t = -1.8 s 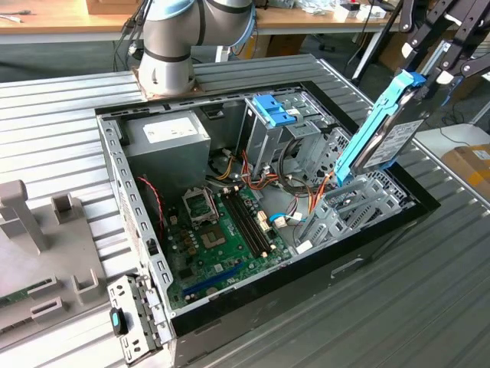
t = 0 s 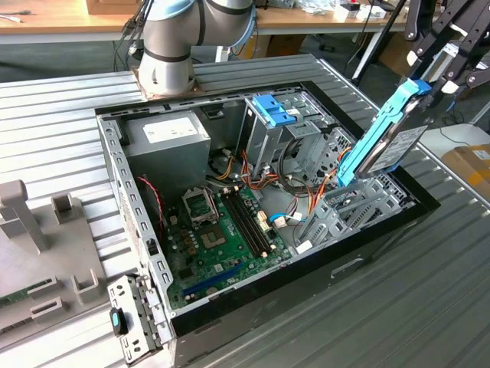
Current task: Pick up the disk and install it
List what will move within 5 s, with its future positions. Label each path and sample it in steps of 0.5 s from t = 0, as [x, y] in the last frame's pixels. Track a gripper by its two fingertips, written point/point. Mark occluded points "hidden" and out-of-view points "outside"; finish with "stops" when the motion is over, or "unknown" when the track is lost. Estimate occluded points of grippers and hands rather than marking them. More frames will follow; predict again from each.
hard disk in blue caddy: [396, 130] [394, 135] [392, 139] [390, 143] [387, 147] [386, 150] [384, 151] [382, 155] [378, 159] [377, 162] [375, 164]
gripper: [407, 87]/[424, 102] [403, 91]/[421, 106] [398, 96]/[415, 112] [399, 100]/[415, 115] [397, 107]/[413, 123] [397, 111]/[412, 127] [395, 112]/[410, 127] [391, 118]/[406, 133] [388, 125]/[402, 141] [386, 128]/[401, 143] [384, 131]/[399, 146]

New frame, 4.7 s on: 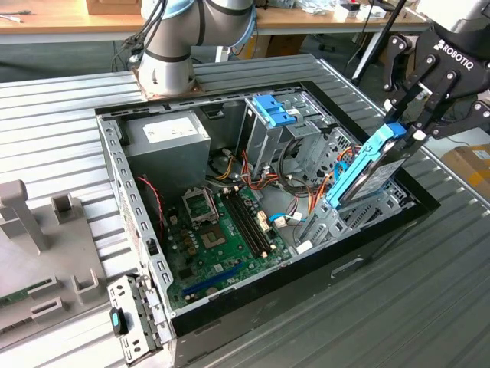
hard disk in blue caddy: [377, 163] [375, 165] [373, 168] [371, 170] [371, 170] [371, 169] [371, 169] [371, 169] [372, 165] [374, 158] [375, 152]
gripper: [386, 128]/[400, 143] [382, 136]/[396, 151] [379, 142]/[393, 156] [378, 142]/[392, 157] [378, 143]/[392, 157] [378, 143]/[392, 157] [378, 143]/[392, 157] [379, 140]/[393, 155] [383, 131]/[397, 146] [387, 115]/[401, 131] [392, 104]/[407, 120]

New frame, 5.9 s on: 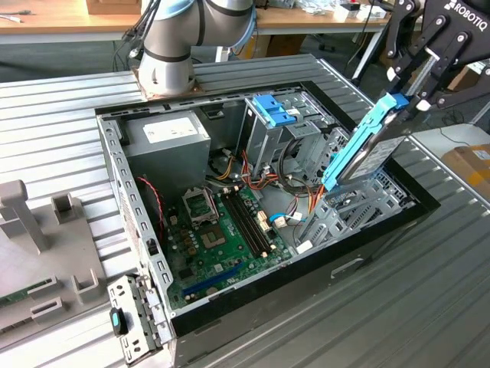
hard disk in blue caddy: [377, 140] [360, 143] [349, 146] [342, 148] [337, 150] [345, 137] [350, 130] [351, 127] [352, 127] [352, 132] [353, 135]
gripper: [387, 97]/[401, 113] [364, 101]/[378, 118] [350, 103]/[365, 121] [343, 105]/[357, 123] [338, 104]/[352, 122] [349, 85]/[363, 104] [354, 75]/[369, 94] [354, 75]/[369, 94] [355, 76]/[370, 94] [353, 84]/[367, 102] [356, 88]/[371, 106]

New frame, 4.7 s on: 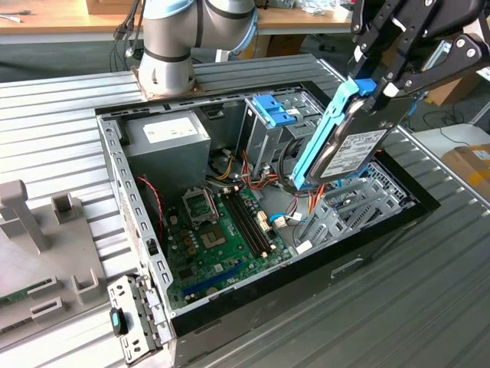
hard disk in blue caddy: [352, 134] [353, 136] [361, 135] [369, 133] [375, 130] [379, 131] [381, 134] [383, 136] [383, 138] [381, 141] [380, 145]
gripper: [355, 85]/[369, 104] [356, 89]/[371, 107] [361, 86]/[375, 103] [372, 88]/[387, 104] [379, 85]/[394, 101] [388, 85]/[403, 99] [390, 89]/[405, 103] [389, 94]/[404, 108] [388, 96]/[404, 110] [387, 100]/[403, 113] [383, 106]/[399, 120]

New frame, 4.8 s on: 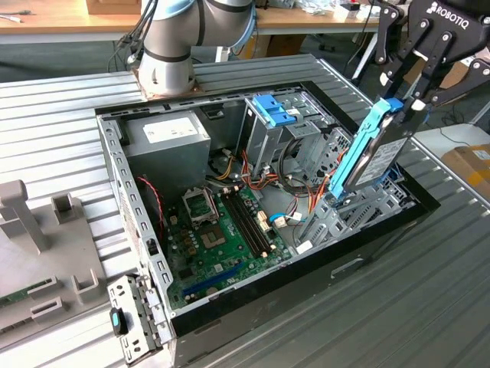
hard disk in blue caddy: [381, 143] [379, 147] [377, 150] [375, 152] [373, 154] stops
gripper: [385, 104]/[401, 117] [382, 109]/[397, 122] [381, 110]/[397, 123] [380, 113]/[395, 126] [376, 119]/[391, 133] stops

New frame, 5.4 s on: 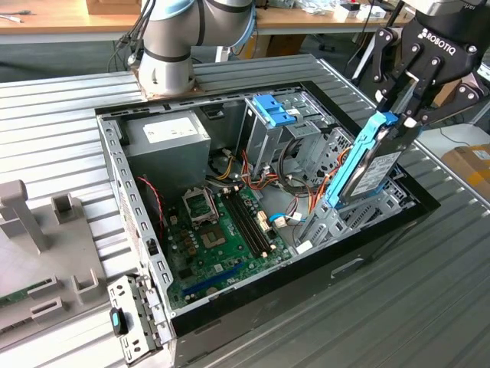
hard disk in blue caddy: [375, 156] [375, 155] [375, 155] [375, 154] [374, 151] [374, 148] [374, 146] [375, 145] [378, 146] stops
gripper: [377, 118]/[392, 131] [375, 115]/[389, 129] [375, 115]/[389, 129] [376, 115]/[389, 129] [378, 112]/[392, 125] [380, 110]/[394, 123] [382, 108]/[396, 122] [384, 107]/[398, 121] [386, 108]/[401, 122] stops

